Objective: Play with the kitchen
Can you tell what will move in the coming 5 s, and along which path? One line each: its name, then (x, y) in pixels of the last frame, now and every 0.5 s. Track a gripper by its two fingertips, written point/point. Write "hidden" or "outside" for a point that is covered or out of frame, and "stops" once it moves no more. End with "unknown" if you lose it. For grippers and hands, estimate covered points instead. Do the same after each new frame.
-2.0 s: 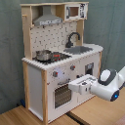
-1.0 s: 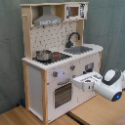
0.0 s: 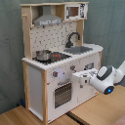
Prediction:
gripper: (75, 71)/(83, 69) (73, 69)/(81, 67) (72, 69)/(80, 68) (73, 70)/(80, 70) (74, 71)/(81, 72) (75, 72)/(81, 75) (76, 73)/(81, 77) (76, 72)/(80, 78) (77, 71)/(79, 78) (77, 71)/(79, 78) (77, 70)/(78, 78)

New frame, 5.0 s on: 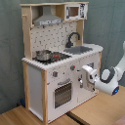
gripper: (77, 70)/(78, 78) (78, 71)/(78, 80) (78, 72)/(77, 81) (78, 73)/(77, 82) (76, 74)/(75, 84) (74, 76)/(73, 85) (71, 78)/(70, 87) (69, 77)/(68, 86) (68, 76)/(67, 85) (67, 80)/(67, 80) (68, 80)/(68, 80)

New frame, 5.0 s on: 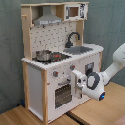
white oven door with window: (63, 96) (65, 97) (67, 99) (68, 100) (69, 101) stops
gripper: (68, 80)/(68, 80) (70, 81)/(70, 81) (72, 83)/(72, 83) (74, 85)/(74, 85) (77, 86)/(77, 86) (82, 89)/(82, 89) (83, 89)/(83, 89) (83, 84)/(82, 94) (81, 84)/(80, 95) (79, 86)/(79, 97) (77, 84)/(78, 95)

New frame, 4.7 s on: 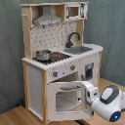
gripper: (78, 86)/(78, 97) (77, 82)/(78, 92) (76, 77)/(78, 87) (76, 73)/(80, 83) (78, 68)/(82, 78) (79, 63)/(85, 72) (80, 58)/(87, 67) (82, 55)/(90, 63) (83, 54)/(92, 61) (83, 54)/(94, 60) (83, 55)/(95, 59)

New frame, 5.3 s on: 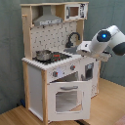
gripper: (83, 57)/(95, 60) (82, 61)/(94, 63) (82, 64)/(93, 65) (81, 66)/(92, 67) (80, 69)/(91, 69) (82, 71)/(87, 71) (84, 73)/(84, 73) (83, 76)/(83, 76) (81, 79)/(81, 79) (81, 82)/(81, 82) (82, 86)/(82, 86)

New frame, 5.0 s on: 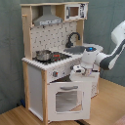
white oven door with window: (69, 101) (70, 103) (70, 104) (70, 105) (70, 106) (70, 107) (69, 108) (69, 109) (68, 110) (67, 111) (67, 111)
gripper: (82, 86)/(82, 86) (83, 90)/(83, 90) (85, 92)/(85, 92) (86, 94)/(86, 94) (88, 97)/(88, 97) (89, 99)/(89, 99) (88, 101)/(88, 101) (86, 102)/(86, 102) (85, 104)/(85, 104) (85, 105)/(85, 105) (86, 105)/(87, 105)

